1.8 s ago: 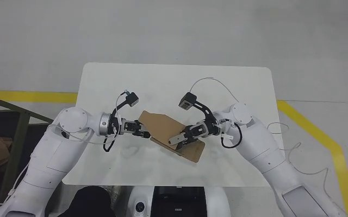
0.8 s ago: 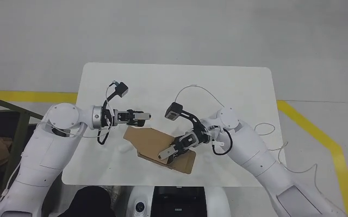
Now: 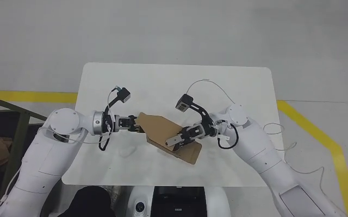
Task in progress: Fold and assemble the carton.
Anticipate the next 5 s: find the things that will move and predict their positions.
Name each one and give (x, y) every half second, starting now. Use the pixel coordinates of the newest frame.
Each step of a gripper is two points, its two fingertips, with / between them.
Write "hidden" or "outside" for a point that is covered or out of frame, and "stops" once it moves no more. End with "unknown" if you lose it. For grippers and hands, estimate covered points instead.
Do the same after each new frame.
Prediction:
brown cardboard carton: (168, 138) (170, 137) (173, 141) (173, 145) (176, 142) (175, 144) (177, 148) (179, 147) (185, 139) (188, 133) (190, 127)
robot's left gripper: (147, 125)/(151, 123) (149, 130)/(153, 127) (139, 123)/(143, 119) (143, 123)/(147, 122) (145, 128)/(150, 126) (142, 115)/(144, 113) (137, 117)/(135, 114) (137, 117)/(135, 114) (139, 121)/(138, 119) (142, 123)/(139, 122) (144, 128)/(140, 129)
robot's right gripper: (166, 144)/(166, 144) (169, 143)/(169, 143) (171, 146)/(171, 146) (171, 150)/(171, 150) (173, 147)/(172, 147) (173, 146)/(173, 146) (175, 159)/(175, 159) (175, 159)/(175, 159) (180, 153)/(180, 153) (185, 139)/(185, 139) (186, 134)/(186, 134)

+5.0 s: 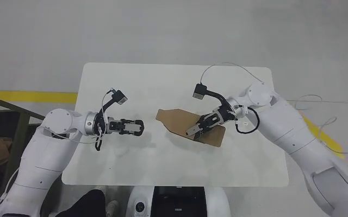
robot's left gripper: (144, 128)/(140, 129) (148, 140)/(149, 143) (156, 134)/(162, 135) (161, 127)/(168, 126) (166, 126)/(173, 125) (169, 127)/(175, 126) (170, 128)/(176, 127) (156, 125)/(162, 123) (158, 117)/(164, 113) (167, 113)/(172, 111) (169, 118)/(173, 116)

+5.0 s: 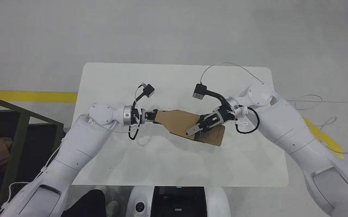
robot's left gripper: (169, 118)/(173, 116) (154, 107)/(157, 103) (156, 111)/(159, 113) (155, 115)/(162, 119) (159, 119)/(166, 122) (158, 115)/(165, 116) (162, 116)/(166, 115) (161, 113)/(164, 112) (164, 113)/(163, 110) (162, 112)/(161, 108) (167, 119)/(164, 113)
robot's right gripper: (186, 134)/(186, 134) (186, 134)/(186, 134) (186, 134)/(186, 134) (186, 134)/(186, 134) (186, 134)/(186, 134) (186, 134)/(186, 134) (186, 134)/(186, 134) (184, 134)/(184, 134) (180, 133)/(180, 133) stops

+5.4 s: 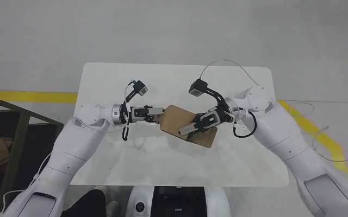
brown cardboard carton: (186, 126) (187, 126) (187, 127) (187, 127) (187, 127) (186, 127) (186, 127) (186, 127) (185, 127) (185, 138) (182, 147)
robot's left gripper: (166, 117)/(163, 111) (164, 122)/(163, 119) (165, 123)/(163, 120) (168, 122)/(166, 119) (170, 122)/(168, 120) (162, 118)/(160, 116) (166, 122)/(163, 120) (170, 124)/(167, 122) (158, 117)/(157, 113) (149, 107)/(149, 116) (154, 98)/(152, 115)
robot's right gripper: (179, 133)/(179, 133) (178, 133)/(178, 133) (177, 134)/(177, 134) (177, 134)/(177, 134) (177, 134)/(177, 134) (177, 134)/(177, 134) (177, 134)/(177, 134) (177, 134)/(177, 134) (177, 134)/(177, 134) (177, 143)/(177, 143) (172, 156)/(172, 156)

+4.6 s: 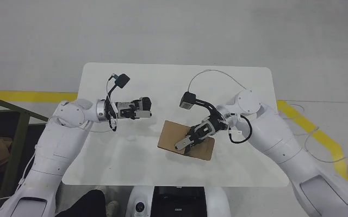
brown cardboard carton: (185, 141) (182, 148) (182, 150) (184, 150) (185, 146) (184, 146) (183, 146) (181, 145) (178, 145) stops
robot's left gripper: (151, 104)/(151, 115) (154, 98)/(152, 115) (151, 101)/(152, 124) (150, 102)/(156, 133) (148, 102)/(154, 134) (147, 99)/(155, 133) (155, 117)/(155, 152) (156, 120)/(155, 154) (152, 117)/(152, 152) (151, 116)/(152, 151) (145, 115)/(151, 148)
robot's right gripper: (175, 149)/(175, 149) (172, 156)/(172, 156) (172, 157)/(172, 157) (174, 160)/(174, 160) (173, 152)/(173, 152) (173, 153)/(173, 153) (170, 151)/(171, 151) (169, 152)/(169, 152) (170, 148)/(175, 147) (169, 146)/(178, 144) (167, 143)/(176, 143)

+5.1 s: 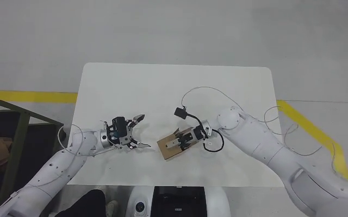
brown cardboard carton: (178, 144) (179, 149) (181, 146) (184, 138) (185, 133) stops
robot's left gripper: (144, 115)/(150, 148) (143, 115)/(149, 149) (144, 115)/(150, 149) (148, 117)/(153, 151) (152, 120)/(155, 154) (158, 121)/(162, 154) (168, 113)/(171, 146) (171, 115)/(173, 147) (173, 119)/(175, 142) stops
robot's right gripper: (167, 146)/(176, 145) (172, 153)/(176, 153) (173, 153)/(173, 153) (180, 139)/(180, 139) (179, 133)/(182, 134) (182, 128)/(191, 128) (185, 137)/(195, 134) (187, 145)/(196, 141) (186, 147)/(195, 143) (184, 156)/(193, 155) (187, 156)/(187, 156)

